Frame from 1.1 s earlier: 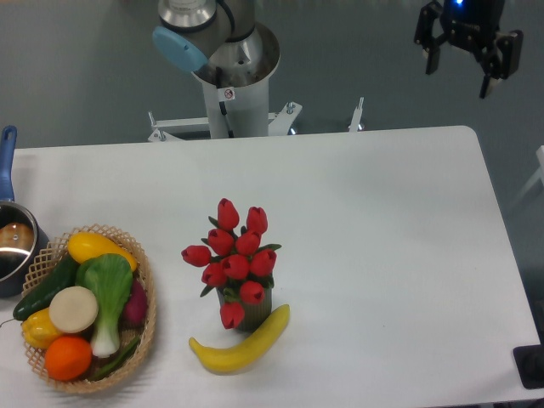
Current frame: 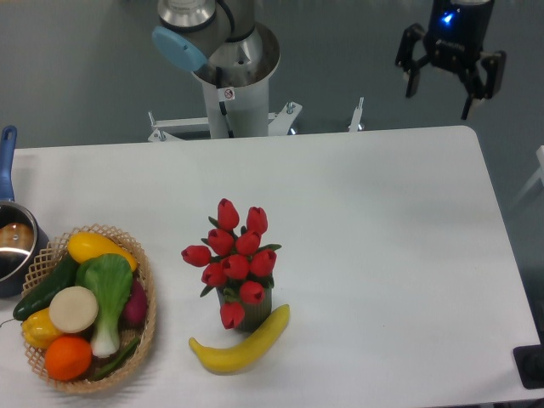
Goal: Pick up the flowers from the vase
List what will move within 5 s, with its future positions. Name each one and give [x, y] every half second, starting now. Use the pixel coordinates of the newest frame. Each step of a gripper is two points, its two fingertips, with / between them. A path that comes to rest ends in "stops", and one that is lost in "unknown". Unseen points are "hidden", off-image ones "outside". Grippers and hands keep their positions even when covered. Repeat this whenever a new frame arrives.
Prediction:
gripper: [462, 116]/[411, 96] [428, 152]/[371, 136] [399, 176]/[341, 156] [359, 202]/[306, 178] [331, 217]/[283, 189] [308, 248]/[265, 217] [285, 271]/[245, 236] [271, 276]/[233, 239] [264, 286]/[227, 247] [260, 289]/[223, 249] [250, 285]/[228, 261]

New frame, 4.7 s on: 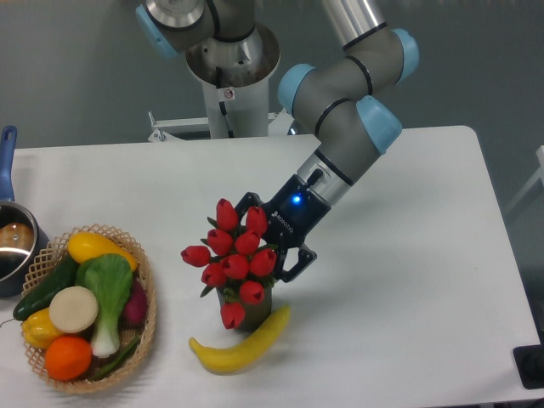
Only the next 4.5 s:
red tulip bouquet: [235, 260] [237, 263] [234, 244] [231, 226] [242, 204] [270, 176] [299, 148] [402, 124] [507, 106] [520, 122]
gripper: [254, 288]/[224, 255] [249, 283]/[230, 263] [247, 274]/[231, 258] [242, 253]/[224, 236] [237, 236]/[219, 219] [249, 219]/[228, 201] [284, 188]/[257, 170] [425, 159]/[395, 148] [520, 134]/[490, 127] [525, 150]/[496, 144]

